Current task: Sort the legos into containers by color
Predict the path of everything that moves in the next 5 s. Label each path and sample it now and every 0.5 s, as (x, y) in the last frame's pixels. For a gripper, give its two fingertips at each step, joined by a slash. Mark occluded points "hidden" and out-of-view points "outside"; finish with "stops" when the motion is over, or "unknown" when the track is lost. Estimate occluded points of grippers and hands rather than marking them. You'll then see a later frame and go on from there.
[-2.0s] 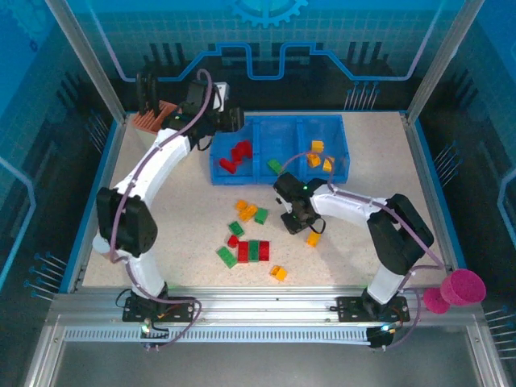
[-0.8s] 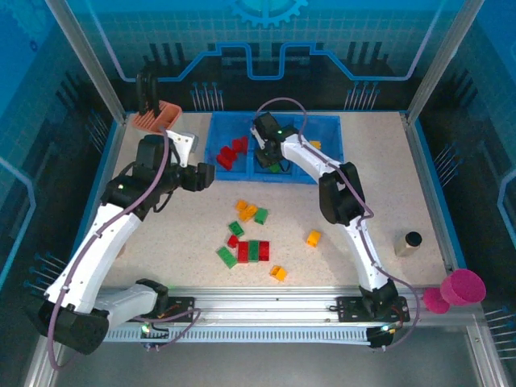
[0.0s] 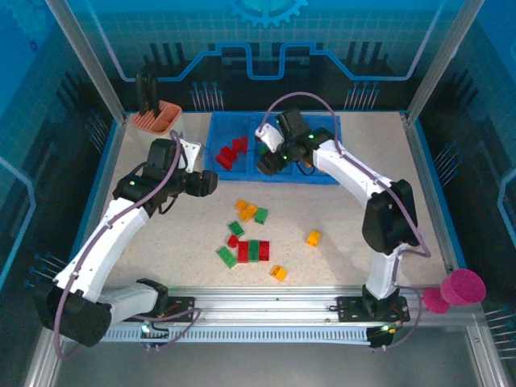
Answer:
small green lego brick: (261, 215) (261, 215) hidden hidden hidden hidden hidden hidden hidden (275, 139) (275, 139)
robot's right gripper: (261, 166)/(272, 154) (259, 219)/(262, 200) (261, 228)/(267, 207) (260, 226)/(266, 208) (265, 211)/(268, 201) (267, 144)/(270, 133) (272, 148)/(273, 137) (272, 147)/(272, 131) (271, 136)/(280, 111) (306, 194)/(336, 190) (309, 232)/(334, 241)

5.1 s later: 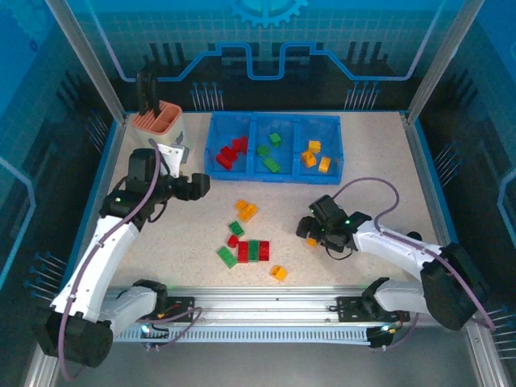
yellow lego brick: (313, 238) (313, 238) hidden hidden (321, 167) (321, 168) stops
robot's right gripper: (304, 231)/(328, 240) (312, 238)/(326, 242) (310, 200)/(319, 200) (314, 151)/(322, 149) (313, 162)/(321, 160) (312, 161)/(324, 157) (292, 190)/(309, 180) (281, 268)/(295, 250) (276, 277)/(290, 258) (275, 278)/(283, 265) (283, 257)/(289, 250)

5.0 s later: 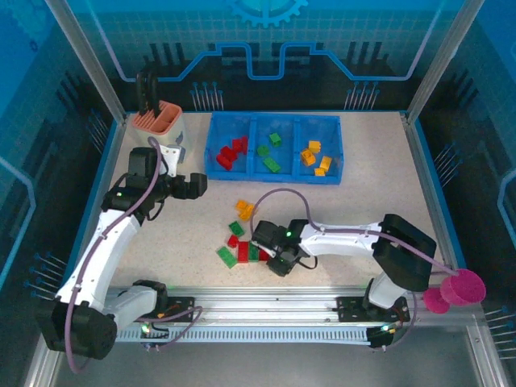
robot's right gripper: (279, 267)/(285, 260) (310, 185)/(318, 181) (316, 153)/(324, 150) (310, 141)/(317, 139) (315, 145)/(325, 140) (315, 135)/(329, 130) (270, 177)/(290, 166) (248, 215)/(268, 203) (243, 217)/(263, 205) (242, 218)/(261, 206) (246, 215)/(259, 207)

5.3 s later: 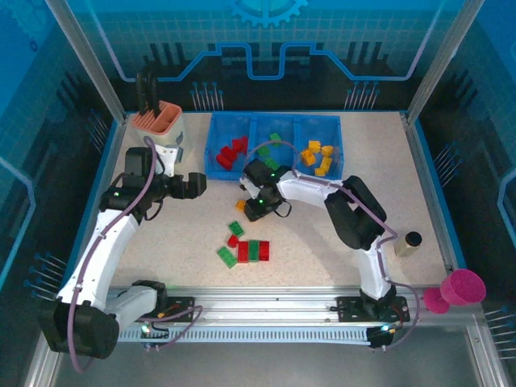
long yellow lego brick: hidden (288, 216) (297, 218) (297, 218) (305, 220) (326, 187) (325, 163) (322, 150) (318, 153) stops
robot's right gripper: (252, 217)/(261, 211) (291, 177)/(301, 174) (298, 207)/(316, 202) (289, 218)/(312, 217) (301, 220)/(309, 220) (318, 188)/(326, 186) (329, 149)/(336, 148) (318, 151)/(326, 149) (313, 148)/(324, 146) (272, 160)/(288, 150) (240, 212)/(252, 197)

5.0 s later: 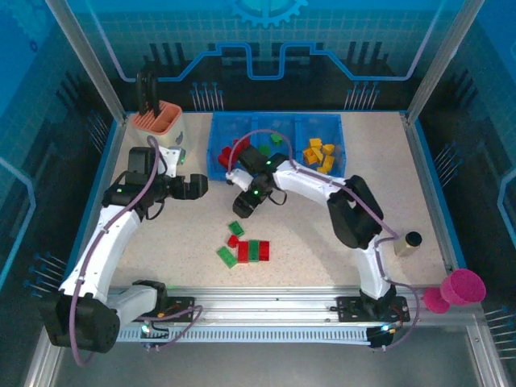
robot's left gripper: (178, 180)/(205, 182) (178, 180)/(205, 182) (178, 180)/(205, 182) (177, 180)/(204, 182) (175, 180)/(203, 182) (187, 185)/(214, 188) (214, 234)/(238, 241) (218, 238)/(237, 243) (226, 241)/(237, 244) (226, 238)/(232, 239) (217, 165)/(223, 166)
robot's right gripper: (240, 212)/(252, 198) (237, 211)/(250, 195) (237, 210)/(247, 197) (243, 209)/(248, 202) (280, 172)/(287, 166) (314, 142)/(322, 139) (311, 144)/(323, 139) (311, 140)/(325, 135) (313, 139)/(327, 133) (317, 147)/(333, 140) (304, 189)/(323, 180)

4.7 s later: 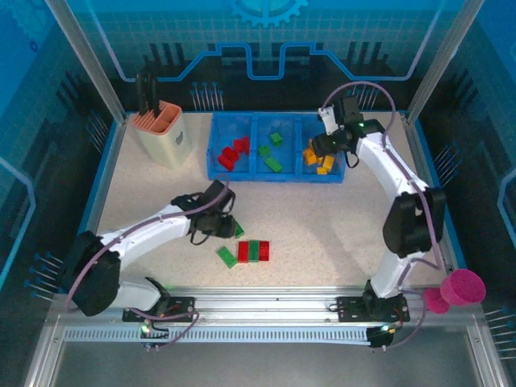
robot's left gripper: (224, 228)/(230, 230) (219, 154)/(225, 154) (226, 143)/(231, 144) (222, 139)/(232, 140) (217, 118)/(234, 120) (181, 123)/(207, 125) (161, 180)/(189, 182) (168, 204)/(195, 208) (165, 202)/(194, 206) stops
robot's right gripper: (318, 148)/(336, 141) (304, 199)/(324, 190) (301, 218)/(320, 213) (289, 228)/(308, 221) (250, 222)/(269, 210) (228, 235)/(246, 219) (236, 234)/(245, 226) (250, 214)/(257, 207) (280, 161)/(288, 157) (273, 148)/(281, 143) (271, 148)/(280, 143)

